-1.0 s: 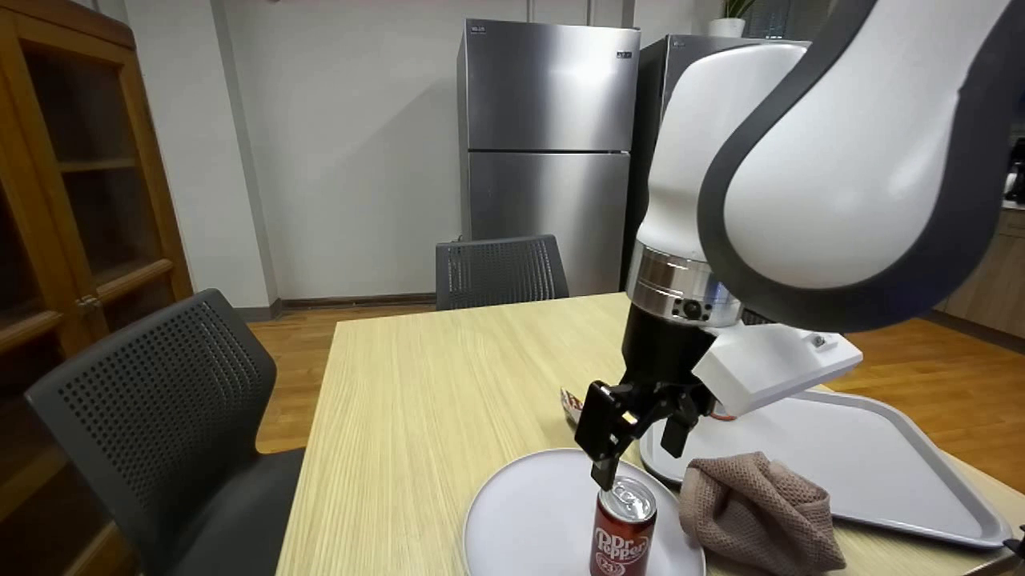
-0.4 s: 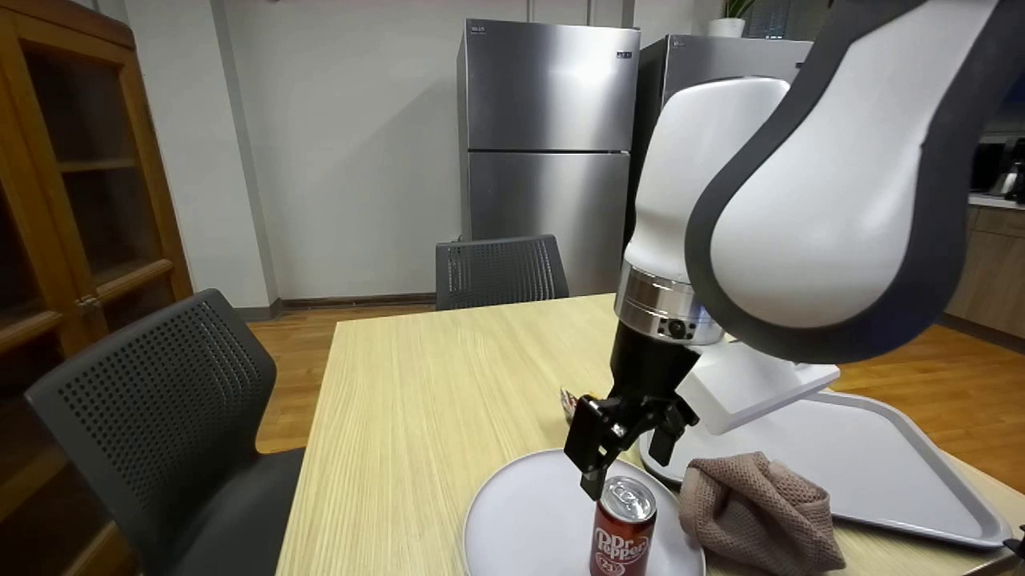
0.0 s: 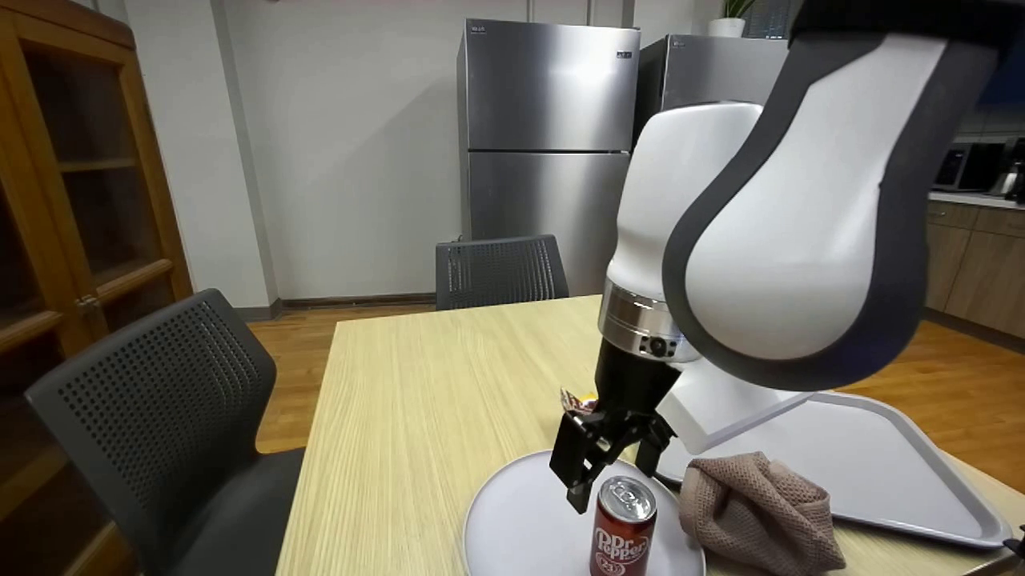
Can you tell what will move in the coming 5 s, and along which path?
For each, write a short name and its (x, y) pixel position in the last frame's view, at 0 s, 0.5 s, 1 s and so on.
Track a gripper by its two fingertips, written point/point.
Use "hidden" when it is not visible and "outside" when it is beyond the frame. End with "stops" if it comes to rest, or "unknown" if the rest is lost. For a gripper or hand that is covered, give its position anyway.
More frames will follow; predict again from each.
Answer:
dark red Dr Pepper can: (623, 533) (623, 533) (623, 533) (621, 534) (620, 534) (606, 521) (609, 450) (642, 408) (682, 381) (722, 367) (758, 377)
gripper: (639, 469)/(580, 504) (640, 485)/(582, 524) (646, 496)/(589, 538) (647, 498)/(591, 539) (635, 508)/(598, 536) (625, 498)/(586, 524) (623, 423)/(583, 438) (661, 374)/(621, 383) (704, 352)/(664, 356) (746, 349)/(703, 351) (797, 355)/(753, 355)

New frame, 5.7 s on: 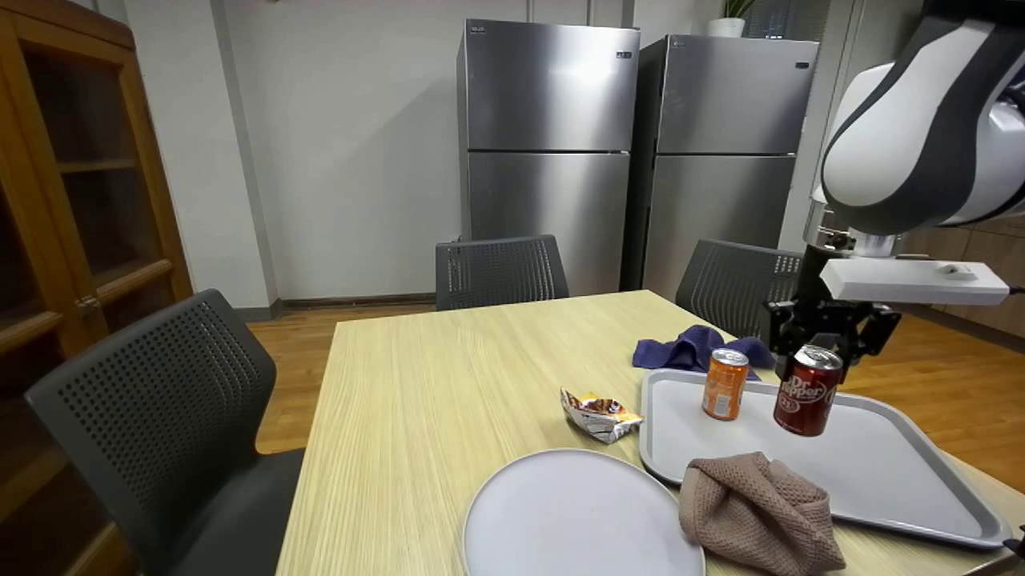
dark red Dr Pepper can: (807, 390) (799, 413) (786, 429) (772, 431) (764, 428) stops
gripper: (831, 378)/(784, 378) (825, 405)/(780, 404) (811, 420)/(765, 416) (795, 420)/(751, 415) (794, 416)/(741, 410) (771, 379)/(709, 370) (754, 343)/(694, 335) (762, 335)/(703, 332) (779, 332)/(721, 336) stops

